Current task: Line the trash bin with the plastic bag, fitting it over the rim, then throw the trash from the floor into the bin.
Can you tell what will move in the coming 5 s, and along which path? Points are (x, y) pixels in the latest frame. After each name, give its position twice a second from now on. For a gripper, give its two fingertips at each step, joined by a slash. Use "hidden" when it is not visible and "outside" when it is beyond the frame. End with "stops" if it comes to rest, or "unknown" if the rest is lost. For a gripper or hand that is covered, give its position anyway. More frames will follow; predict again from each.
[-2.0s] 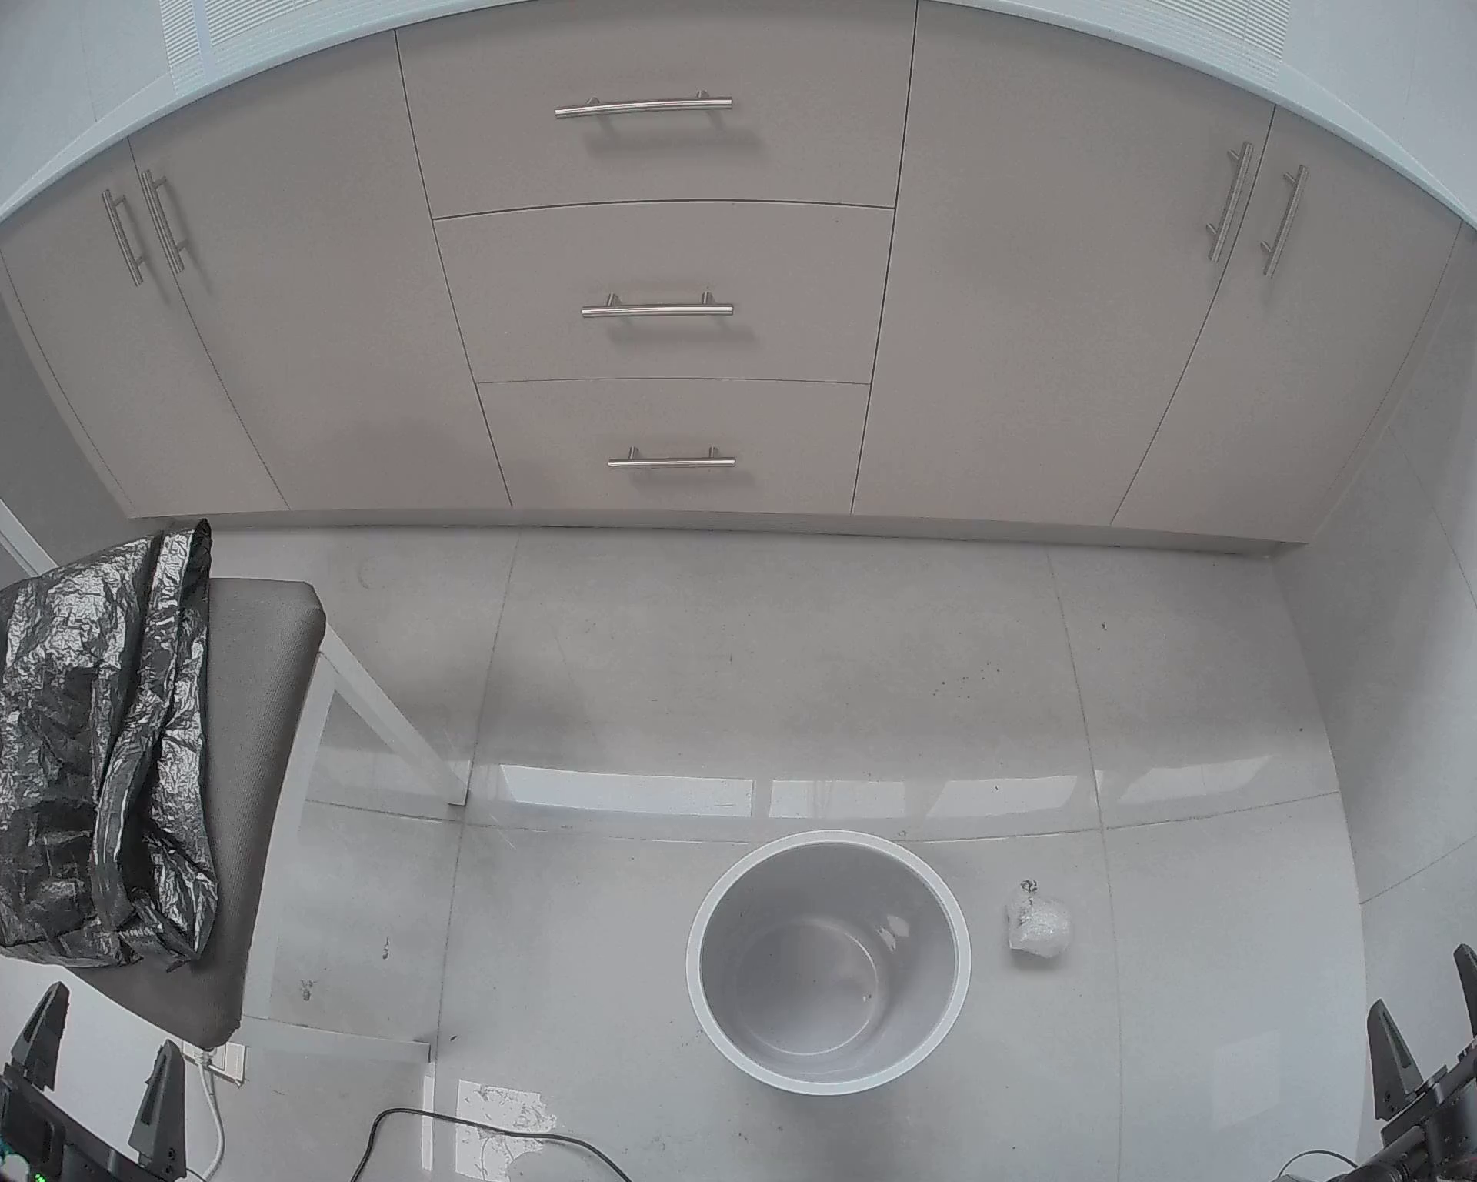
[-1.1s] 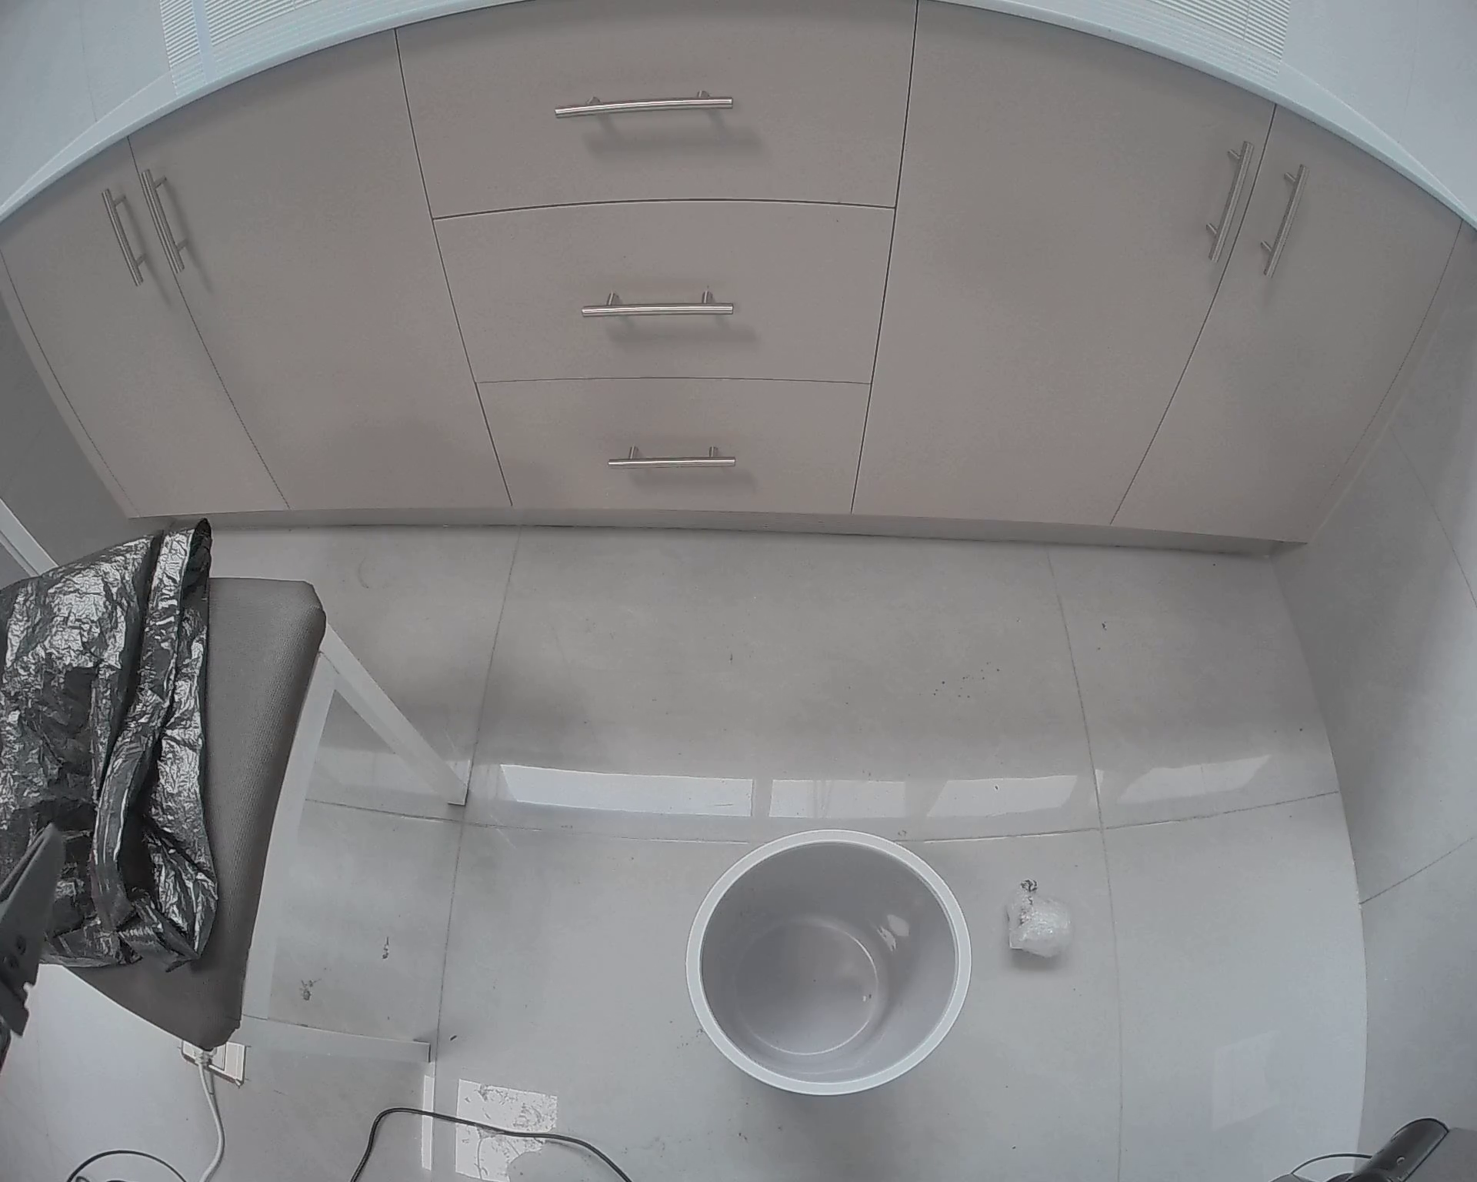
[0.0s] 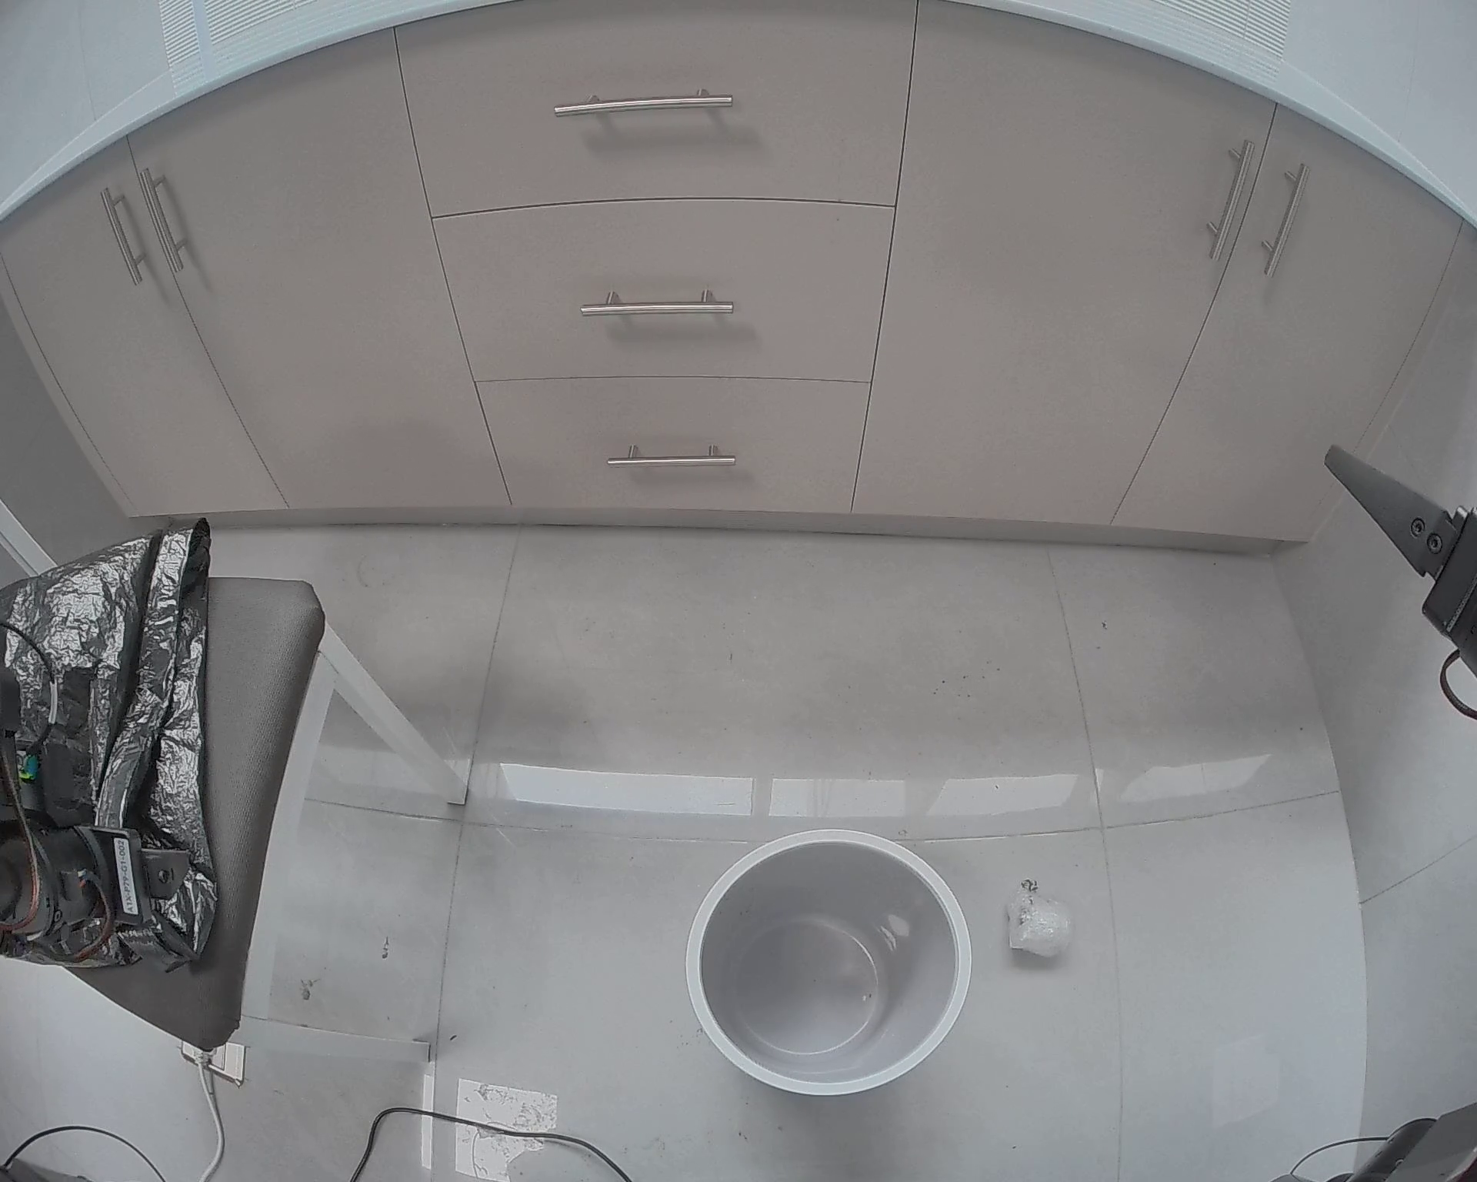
black plastic bag: (92, 750) (92, 750) (92, 750) (115, 747) (138, 744) (273, 833) (426, 956) (498, 963) (498, 971) (551, 965) (619, 953)
robot's left gripper: (73, 846)/(178, 860) (69, 847)/(172, 858) (58, 826)/(159, 833) (85, 838)/(133, 841) (157, 792)/(162, 792) (365, 801)/(369, 803) (441, 865)/(439, 870) (558, 914)/(554, 925) (614, 948)/(612, 958) (611, 952)/(608, 962) (608, 961)/(606, 971)
robot's right gripper: (1337, 456)/(1386, 503) (1338, 454)/(1387, 501) (1339, 454)/(1388, 501) (1336, 456)/(1385, 503) (1330, 461)/(1380, 506) (1286, 485)/(1334, 531) (1107, 646)/(1181, 656) (961, 821)/(1050, 790) (817, 900)/(921, 854) (728, 947)/(835, 897) (777, 918)/(782, 916)

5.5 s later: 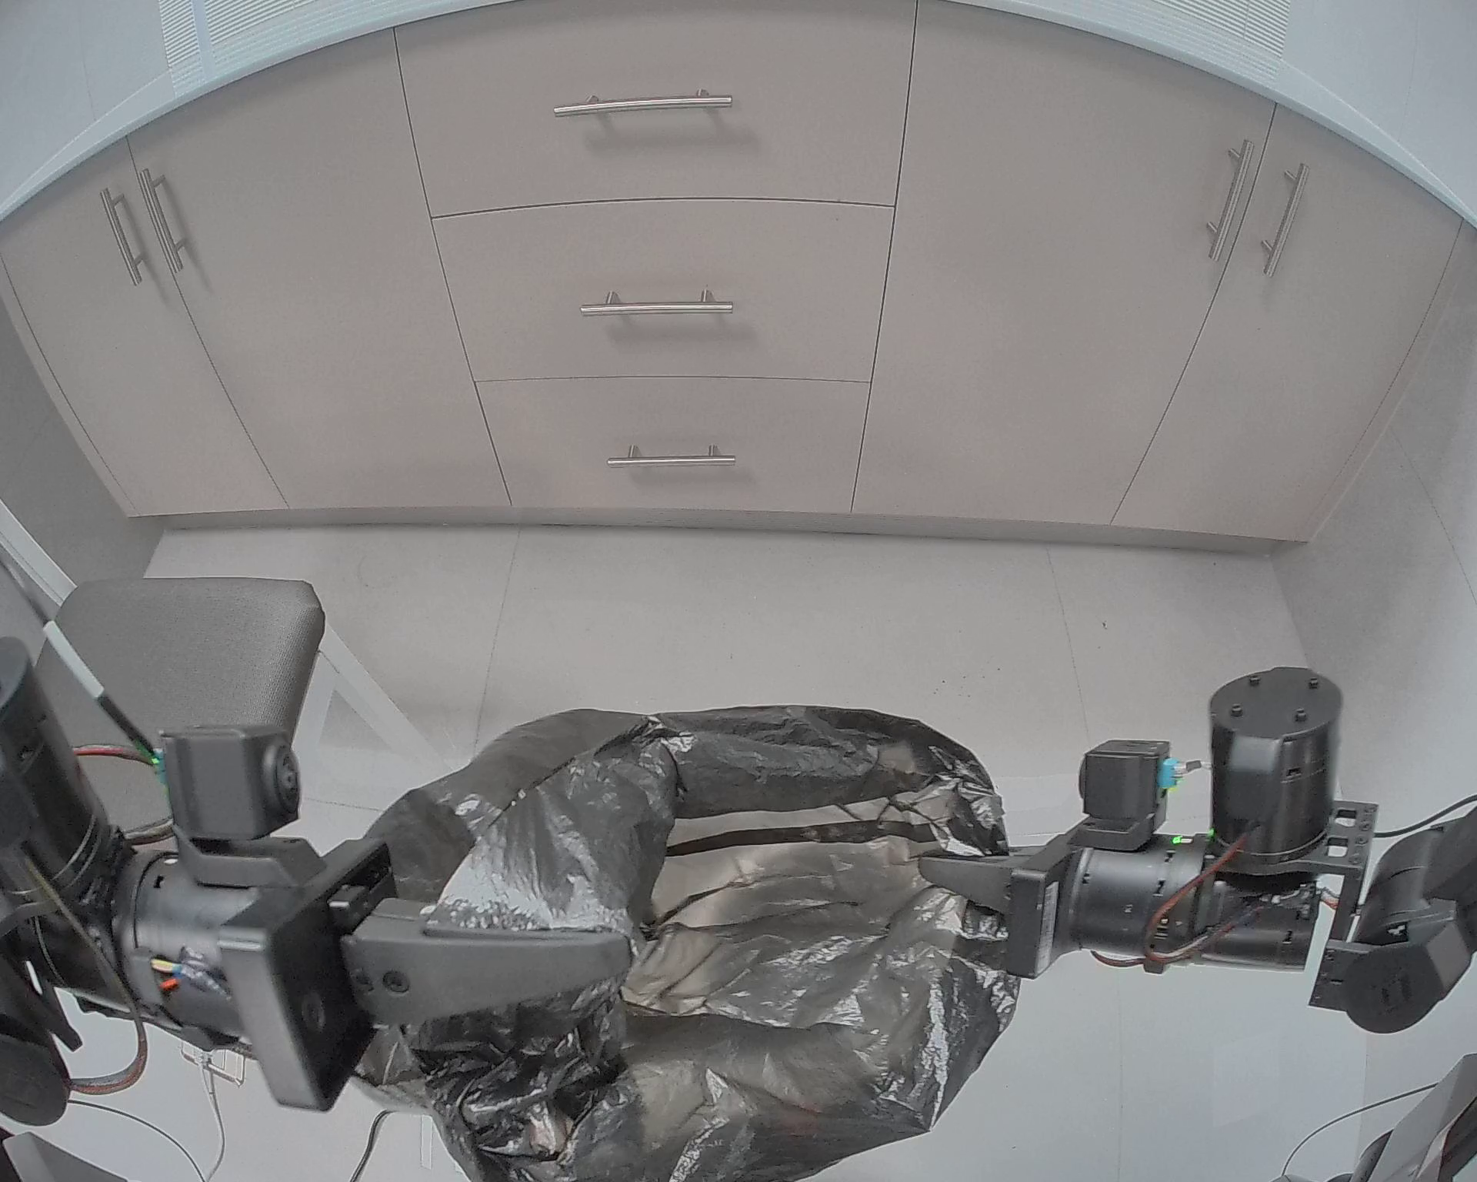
black plastic bag: (688, 942) (834, 947) (945, 953) (884, 955) (796, 957) (747, 967) (725, 974) (734, 984) (754, 989) (770, 993) (787, 993)
robot's left gripper: (608, 950)/(608, 956) (779, 867)/(781, 869) (885, 954)/(888, 955) (842, 947)/(845, 948) (748, 928)/(750, 928) (683, 937)/(686, 937) (672, 938)/(674, 937) (657, 930)/(659, 929) (647, 944)/(650, 944) (661, 960)/(664, 960) (702, 984)/(706, 985)
robot's right gripper: (926, 860)/(931, 857) (1069, 878)/(1073, 875) (1070, 897)/(1074, 894) (952, 878)/(957, 875) (821, 942)/(825, 939) (720, 983)/(725, 980) (741, 986)/(746, 984) (686, 1035)/(690, 1032) (761, 1031)/(766, 1029) (816, 1040)/(821, 1038) (885, 1015)/(889, 1013)

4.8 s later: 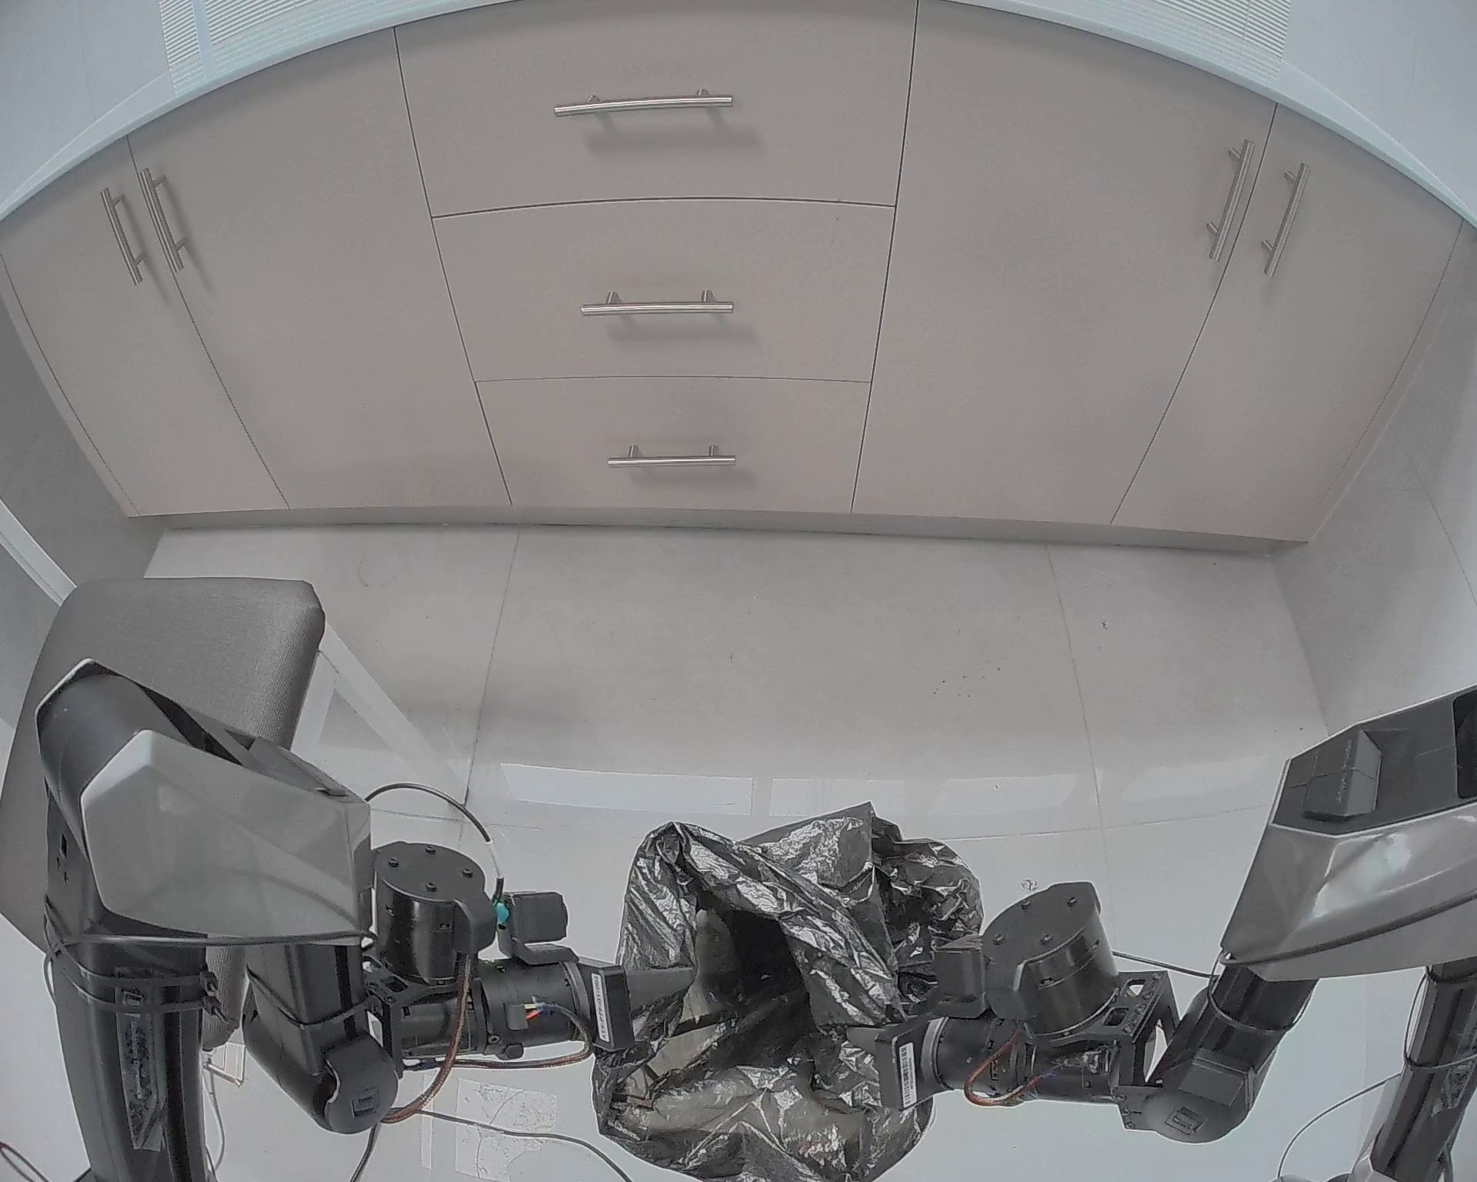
black plastic bag: (780, 995) (797, 991) (814, 986) (825, 983) (827, 981) (828, 981) (828, 983) (828, 983) (828, 985) (826, 986) (815, 986)
robot's left gripper: (685, 975)/(689, 975) (723, 976)/(727, 977) stops
robot's right gripper: (855, 1028)/(860, 1026) (933, 1005)/(937, 1003) (957, 973)/(961, 972) (969, 938)/(973, 937) (971, 923)/(976, 922) (977, 935)/(981, 934) (977, 948)/(981, 947) (979, 951)/(983, 950) (981, 957)/(985, 956) (982, 960)/(987, 959) (938, 975)/(1028, 942)

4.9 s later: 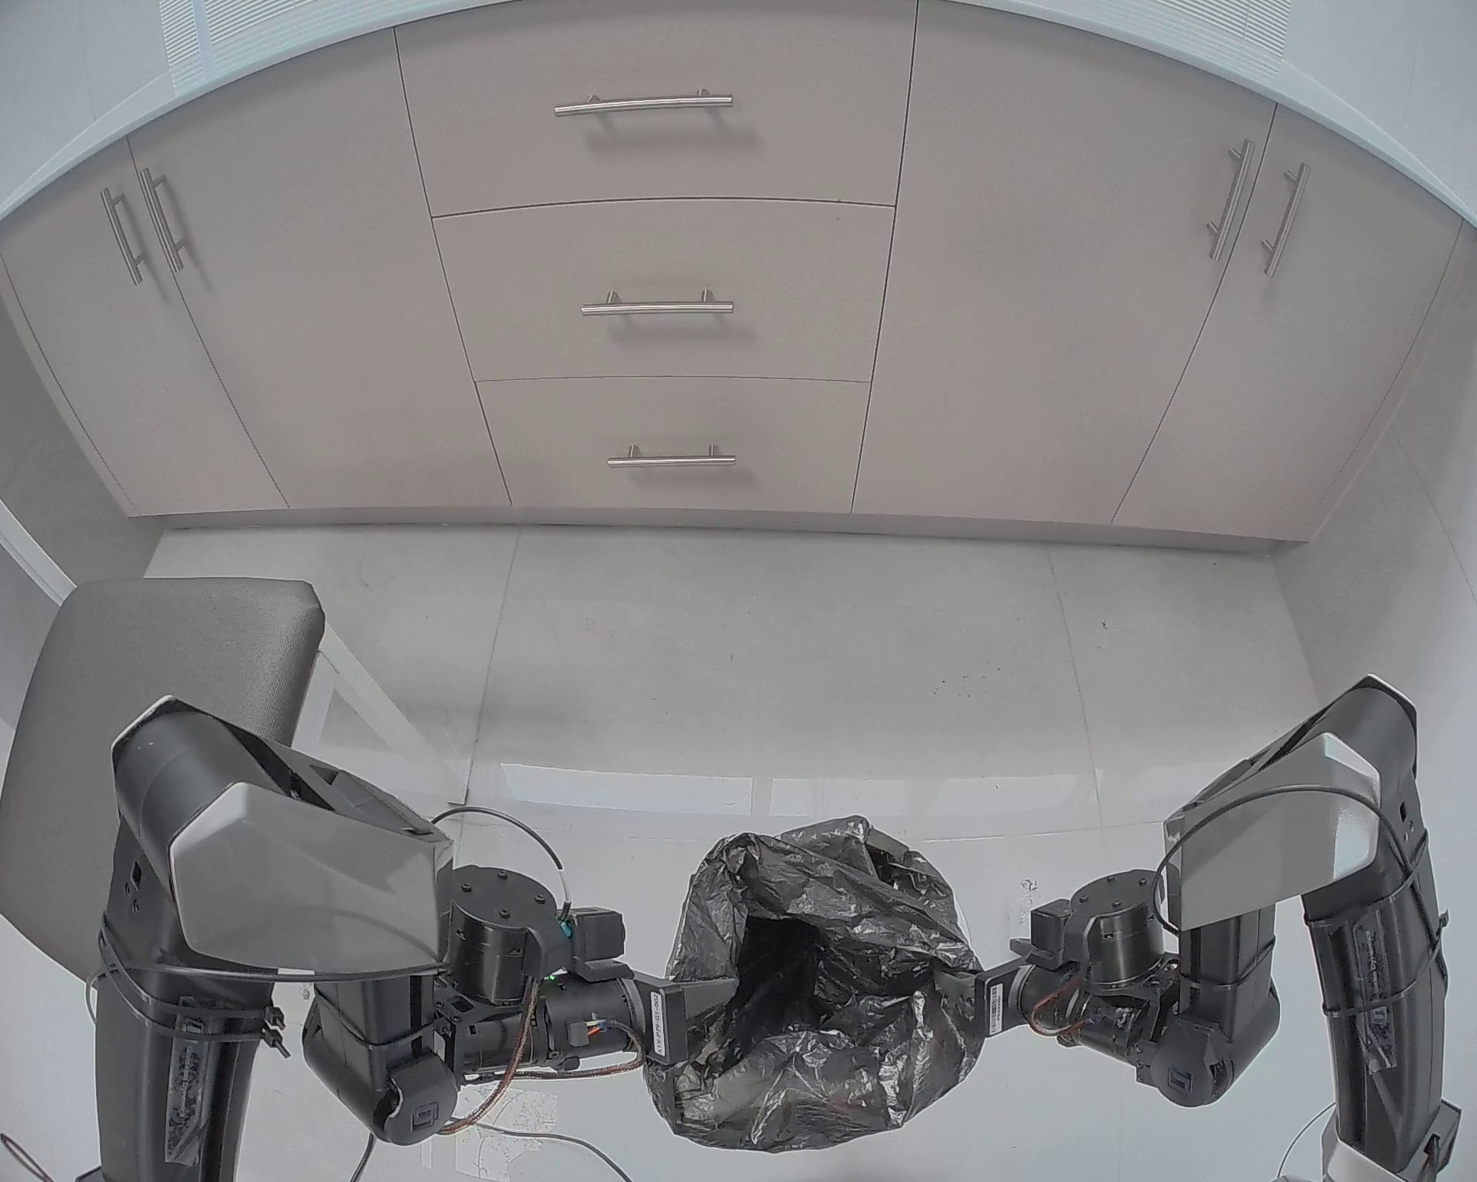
robot's left gripper: (728, 985)/(732, 986) (727, 985)/(731, 986) (726, 983)/(730, 984) (731, 978)/(735, 979) (737, 986)/(741, 987) (737, 984)/(741, 985) (737, 979)/(741, 980) (705, 972)/(781, 990) (643, 900)/(737, 922) (610, 851)/(711, 866) (616, 840)/(724, 858)
robot's right gripper: (948, 972)/(1016, 947) (934, 964)/(1029, 927) (934, 931)/(1030, 895) (976, 907)/(1071, 875) (967, 911)/(1063, 877) (895, 908)/(995, 861) (837, 861)/(936, 817) (843, 844)/(942, 804) (840, 829)/(939, 790) stops

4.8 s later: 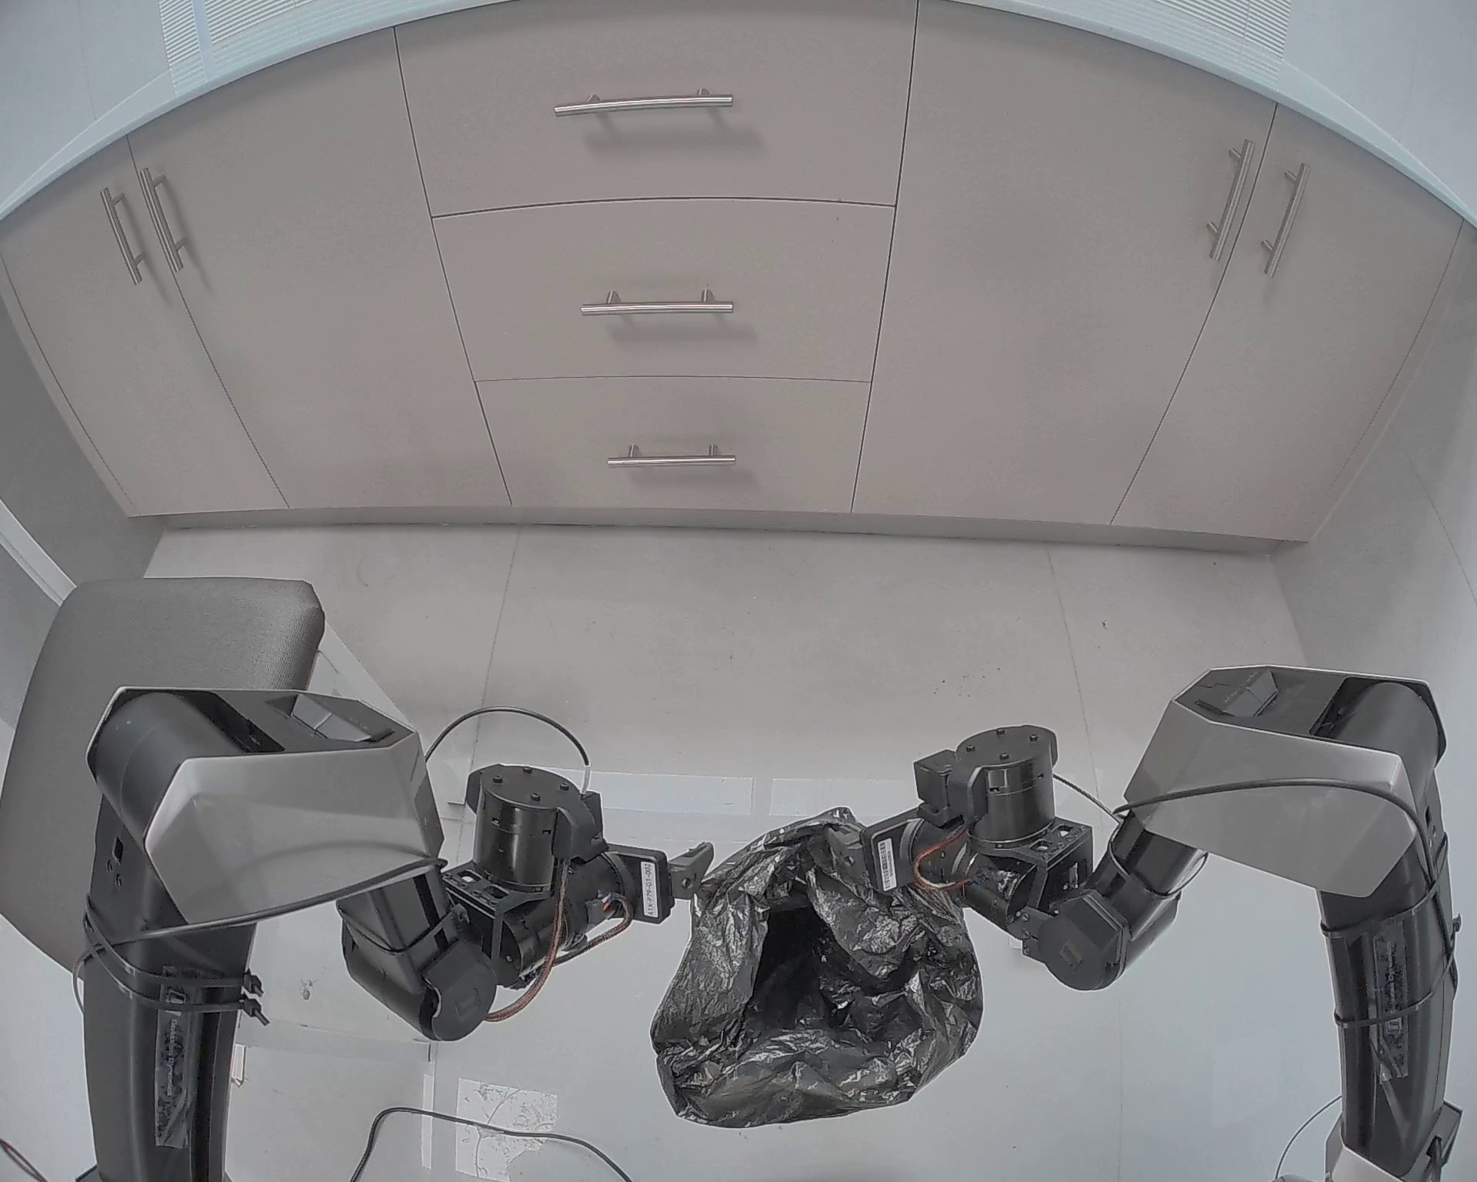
robot's left gripper: (602, 833)/(707, 847) (661, 868)/(771, 903) (640, 865)/(741, 902) (624, 820)/(727, 851) (603, 810)/(703, 836) (614, 824)/(713, 851) (633, 827)/(733, 854) (636, 826)/(738, 851) (653, 829)/(756, 857) stops
robot's right gripper: (834, 821)/(933, 783) (835, 822)/(935, 784) (835, 820)/(934, 782) (837, 822)/(936, 785) (844, 819)/(940, 783) (861, 825)/(955, 789) (898, 843)/(994, 800) (926, 846)/(1020, 798) (941, 825)/(1032, 780) (942, 838)/(1034, 791) (919, 921)/(1015, 864)

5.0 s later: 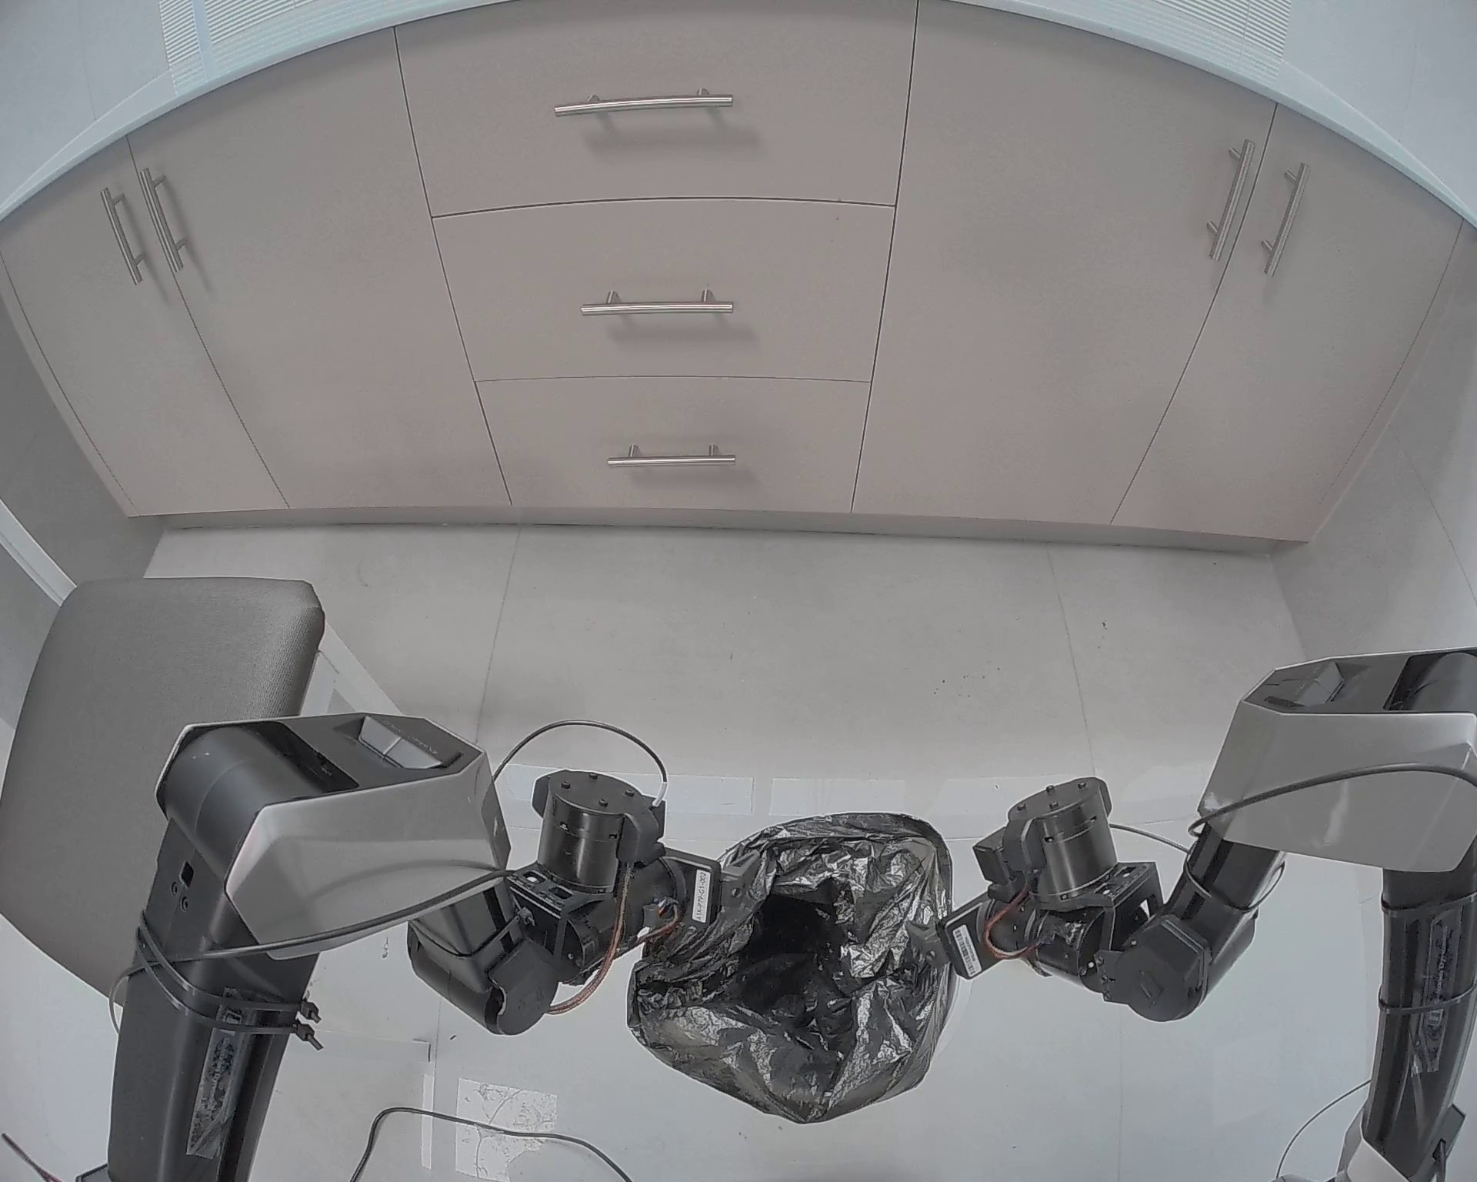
robot's right gripper: (919, 921)/(1015, 864) (953, 955)/(1047, 903) (982, 969)/(1076, 918) (999, 957)/(1092, 907) (1006, 940)/(1094, 885) (969, 940)/(1054, 879) (959, 885)/(1050, 827) (888, 857)/(982, 802) (870, 827)/(964, 781) (875, 819)/(967, 776) (876, 835)/(966, 794)

